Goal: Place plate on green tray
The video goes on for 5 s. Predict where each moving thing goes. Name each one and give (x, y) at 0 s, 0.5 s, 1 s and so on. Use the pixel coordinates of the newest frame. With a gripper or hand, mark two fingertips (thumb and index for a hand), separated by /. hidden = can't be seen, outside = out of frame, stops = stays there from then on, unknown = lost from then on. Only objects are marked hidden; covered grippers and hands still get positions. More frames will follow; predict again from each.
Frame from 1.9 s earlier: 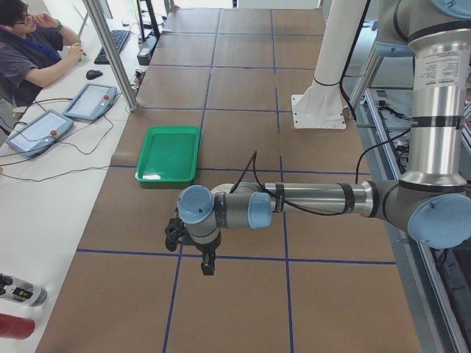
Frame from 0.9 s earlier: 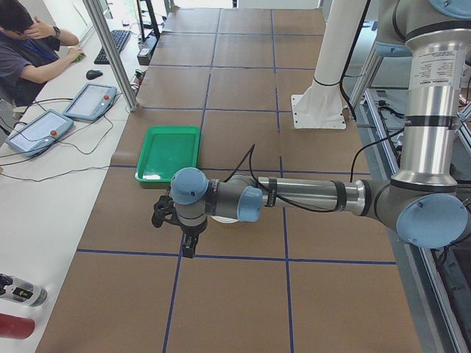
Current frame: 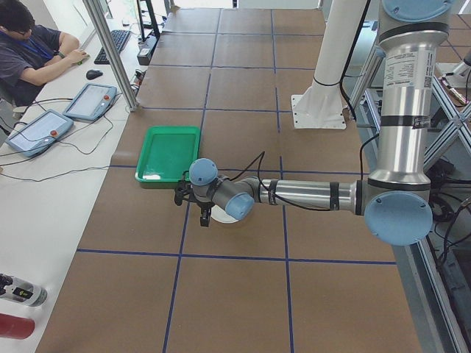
white plate with yellow utensil: (227, 203) (227, 203) (227, 203) (227, 203) (227, 203) (227, 203) (228, 203) (228, 201) (230, 197) (232, 193) (208, 174)
black robot gripper: (205, 226)/(205, 219) (207, 228)/(208, 221) (210, 229)/(211, 222) (212, 231)/(213, 224) (213, 231)/(214, 224) (214, 229)/(215, 222) (216, 227)/(217, 222) (219, 227)/(220, 222) (219, 225)/(221, 220) (220, 223)/(221, 217) (199, 201)/(201, 196)
human hand (bare wrist) on the left: (82, 51)/(88, 56) (71, 53)/(77, 57) (61, 54)/(66, 58) (52, 54)/(57, 59) stops
human hand (wristwatch) on the right: (60, 59)/(57, 63) (58, 60)/(54, 66) (56, 61)/(52, 70) (54, 63)/(50, 73) stops

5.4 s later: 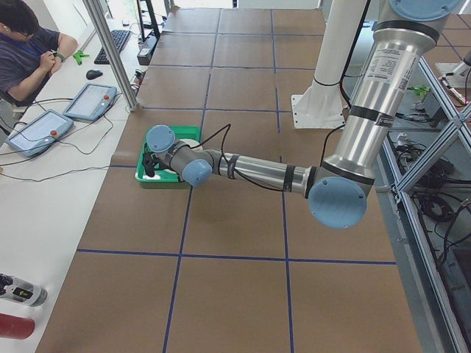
white plate with yellow utensil: (183, 157) (167, 153) (162, 151) (167, 152) (169, 153) (169, 153) (169, 153) hidden hidden hidden hidden
black robot gripper: (179, 179)/(180, 174) (174, 170)/(175, 166) (175, 164)/(176, 161) (179, 165)/(180, 162) (180, 164)/(180, 160) (177, 160)/(176, 155) (174, 165)/(171, 160) (170, 190)/(166, 185) (166, 215)/(160, 210) (182, 236)/(179, 230) (198, 257)/(198, 250)

